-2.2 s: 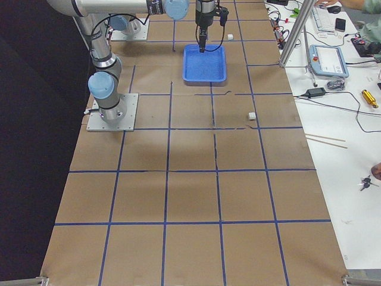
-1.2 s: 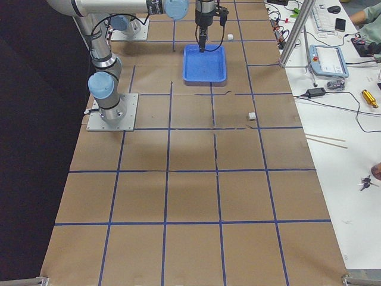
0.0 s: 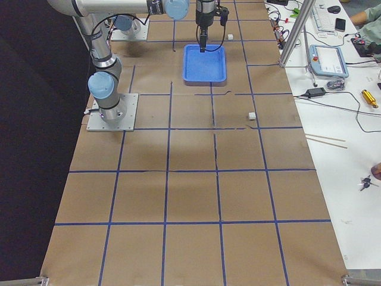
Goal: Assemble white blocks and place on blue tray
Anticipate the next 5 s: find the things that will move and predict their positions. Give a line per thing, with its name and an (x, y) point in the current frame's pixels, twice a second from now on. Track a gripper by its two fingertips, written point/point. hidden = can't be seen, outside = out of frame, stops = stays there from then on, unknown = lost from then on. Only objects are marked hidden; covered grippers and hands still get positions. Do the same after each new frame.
white block: (230, 37) (230, 37) (230, 37) (230, 37) hidden hidden hidden (223, 33) (214, 41) (204, 51) (202, 55)
robot's left gripper: (212, 5)/(208, 10) (224, 12)/(218, 17) (232, 18)/(223, 23) (237, 26)/(225, 29) (236, 33)/(225, 35) (234, 38)/(225, 38) (232, 35)/(228, 35) (226, 34)/(221, 34) (211, 44)/(207, 44) (205, 53)/(200, 53) (205, 60)/(200, 59)
robot's right gripper: (203, 40)/(202, 52) (201, 41)/(206, 52) (199, 43)/(210, 53) (201, 56)/(218, 61) (212, 76)/(232, 77) (239, 89)/(258, 86) (247, 96)/(265, 94) (246, 108)/(262, 107) (241, 115)/(256, 115) (244, 118)/(259, 117) (243, 118)/(258, 118)

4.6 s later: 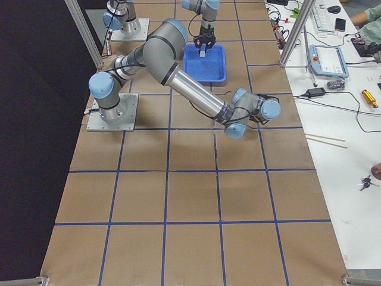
white block: hidden hidden hidden hidden hidden hidden hidden hidden (214, 66) (209, 65) (203, 64)
robot's left gripper: (205, 54)/(200, 54) (205, 60)/(200, 60) (208, 58)/(201, 58) (213, 49)/(200, 49) (210, 30)/(197, 30) (204, 17)/(193, 20) (204, 10)/(198, 17) (205, 7)/(203, 15) (206, 5)/(205, 13) (206, 2)/(206, 9) outside/(200, 3)
robot's right gripper: (244, 118)/(259, 118) (243, 118)/(258, 117) (246, 118)/(255, 118) (248, 118)/(254, 117) (251, 114)/(257, 113) (248, 98)/(254, 98) (233, 81)/(239, 80) (219, 73)/(225, 72) (210, 66)/(216, 66) (203, 64)/(208, 64) (201, 65)/(206, 65)

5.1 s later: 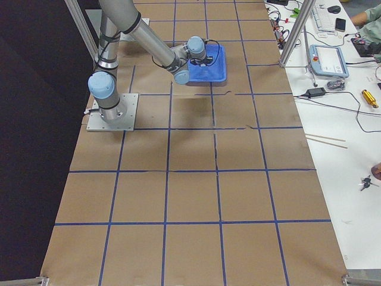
robot's right gripper: (201, 65)/(206, 65) (200, 65)/(205, 64) (199, 66)/(204, 65) (199, 66)/(204, 65) (199, 65)/(204, 65) (199, 66)/(204, 66) (199, 66)/(204, 66) (195, 65)/(206, 65) (198, 62)/(212, 62) (201, 63)/(214, 64) (205, 60)/(219, 63)

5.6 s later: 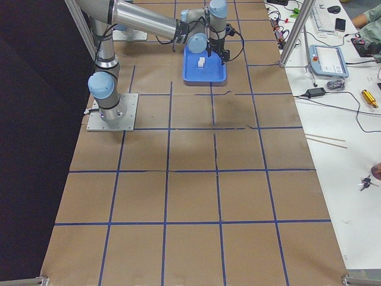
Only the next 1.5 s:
robot's right gripper: (210, 57)/(222, 65) (206, 51)/(212, 62) (207, 43)/(209, 55) (206, 39)/(207, 51)

